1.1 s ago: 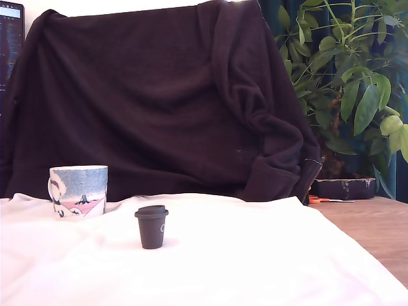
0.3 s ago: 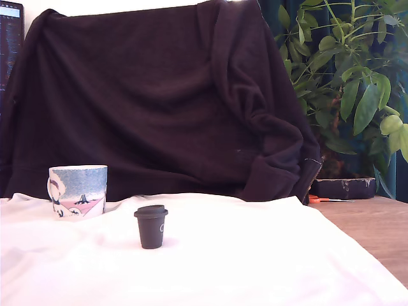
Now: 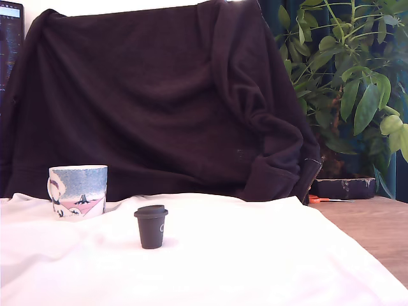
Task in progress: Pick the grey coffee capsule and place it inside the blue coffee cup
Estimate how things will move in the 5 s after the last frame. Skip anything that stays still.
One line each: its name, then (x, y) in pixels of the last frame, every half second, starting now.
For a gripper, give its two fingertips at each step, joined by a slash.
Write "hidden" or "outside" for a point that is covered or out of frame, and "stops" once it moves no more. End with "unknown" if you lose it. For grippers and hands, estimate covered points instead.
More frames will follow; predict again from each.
grey cup-shaped coffee capsule: (151, 226) (151, 226) (151, 226) (151, 226) (153, 225) (155, 222) (149, 179) (137, 110) (101, 99) (78, 110) (68, 129)
gripper: outside (63, 109)/(64, 109) (108, 160)/(121, 157) (147, 210)/(174, 209) (160, 234)/(185, 236) (170, 234)/(181, 234) (184, 187)/(193, 184) (157, 109)/(168, 105) (111, 105)/(122, 102) (73, 118)/(84, 116) (82, 141)/(92, 138)

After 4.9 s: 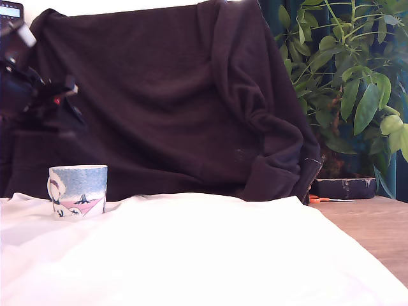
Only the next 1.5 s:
grey cup-shaped coffee capsule: (68, 122) (68, 150) hidden hidden
gripper: (79, 130)/(90, 127) (79, 161)/(91, 158) (77, 160)/(98, 154) (58, 91)/(61, 90)

